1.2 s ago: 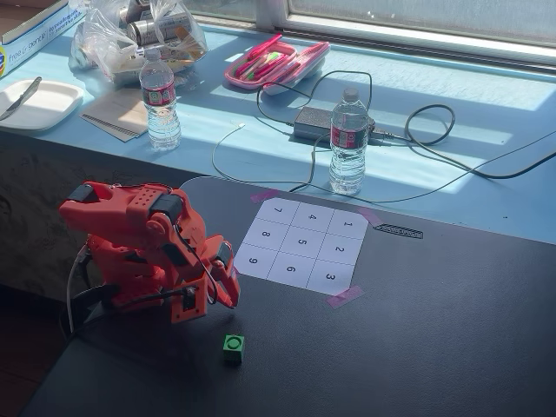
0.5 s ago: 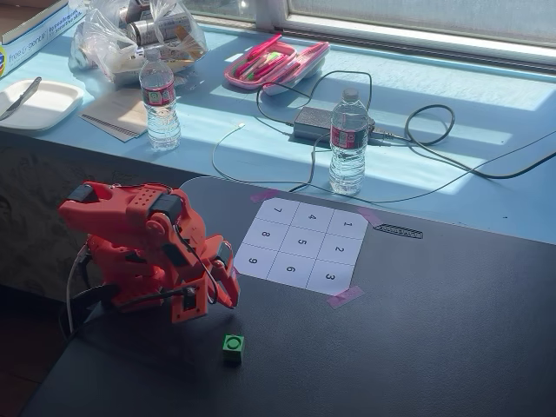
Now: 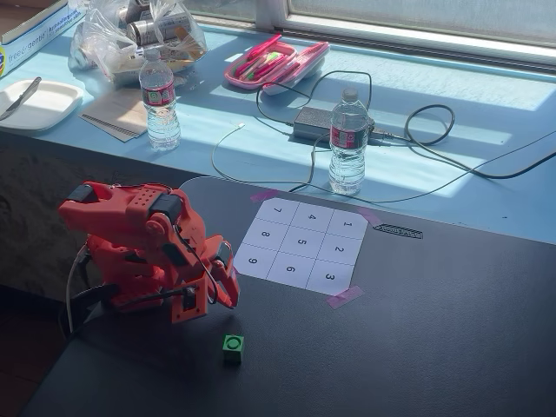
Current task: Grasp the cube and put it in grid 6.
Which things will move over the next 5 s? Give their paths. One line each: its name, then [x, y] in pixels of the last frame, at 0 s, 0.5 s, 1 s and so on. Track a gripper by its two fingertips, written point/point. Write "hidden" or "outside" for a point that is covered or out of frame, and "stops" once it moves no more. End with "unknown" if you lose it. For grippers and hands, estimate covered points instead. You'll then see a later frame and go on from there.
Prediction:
green cube: [234, 348] [234, 348] [234, 348] [234, 348] [234, 348] [234, 348] [233, 348] [232, 348] [228, 348] [226, 341] [261, 307]
gripper: [230, 307]/[230, 307] [223, 309]/[224, 309] [220, 315]/[231, 317] [220, 322]/[241, 329] [223, 326]/[246, 338] [221, 328]/[246, 342] [215, 331]/[242, 345] [209, 337]/[236, 352] [211, 340]/[229, 350] [212, 337]/[221, 342] [248, 306]/[259, 309]

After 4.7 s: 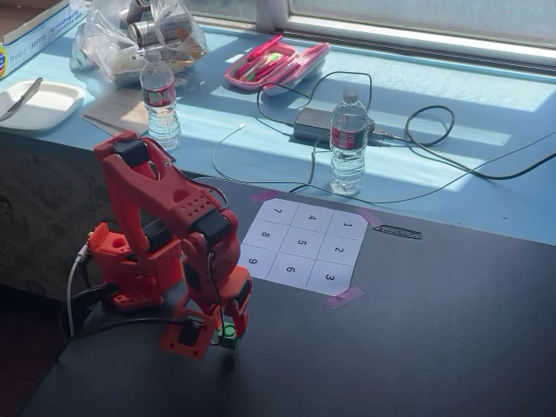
green cube: [229, 335] [281, 288] [305, 245] [299, 253] [293, 261] [288, 267] stops
gripper: [221, 330]/[230, 335] [269, 287]/[279, 289] [293, 246]/[304, 246] [286, 253]/[296, 253] [276, 258]/[295, 258] [284, 243]/[302, 243] [282, 265]/[282, 265] [260, 298]/[260, 298] [241, 307]/[241, 307] [243, 307]/[243, 307] [246, 300]/[246, 300]

